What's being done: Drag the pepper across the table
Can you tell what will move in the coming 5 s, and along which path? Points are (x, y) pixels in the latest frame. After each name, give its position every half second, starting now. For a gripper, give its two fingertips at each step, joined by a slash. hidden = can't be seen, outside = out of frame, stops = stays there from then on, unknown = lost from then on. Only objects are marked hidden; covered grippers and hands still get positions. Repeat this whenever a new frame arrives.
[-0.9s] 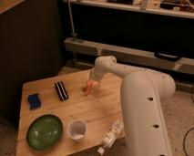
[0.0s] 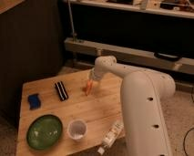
orange pepper: (89, 87) (89, 87) (89, 87) (89, 87) (89, 87) (89, 88) (88, 90) (87, 92) (87, 93) (87, 95) (88, 97)
robot's right gripper: (82, 81)/(97, 82) (82, 81)/(97, 82) (80, 78)/(95, 78) (80, 79)/(94, 79) (79, 82)/(92, 81) (83, 82)/(90, 82) (85, 82)/(91, 82) (82, 84)/(89, 85) (82, 84)/(89, 85) (82, 87)/(89, 87) (83, 89)/(90, 89)

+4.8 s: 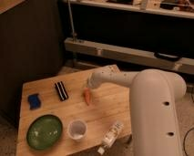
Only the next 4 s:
orange pepper: (87, 96) (88, 98) (90, 100) (91, 102) (91, 105) (90, 107) (91, 110) (91, 114) (92, 118)
robot's right gripper: (82, 88)/(89, 88) (83, 90)/(90, 89) (84, 91)/(90, 91) (84, 93)/(91, 93) (84, 95)/(91, 95) (84, 98)/(91, 97) (85, 100)/(91, 99) (84, 105)/(91, 104) (86, 109)/(92, 107)

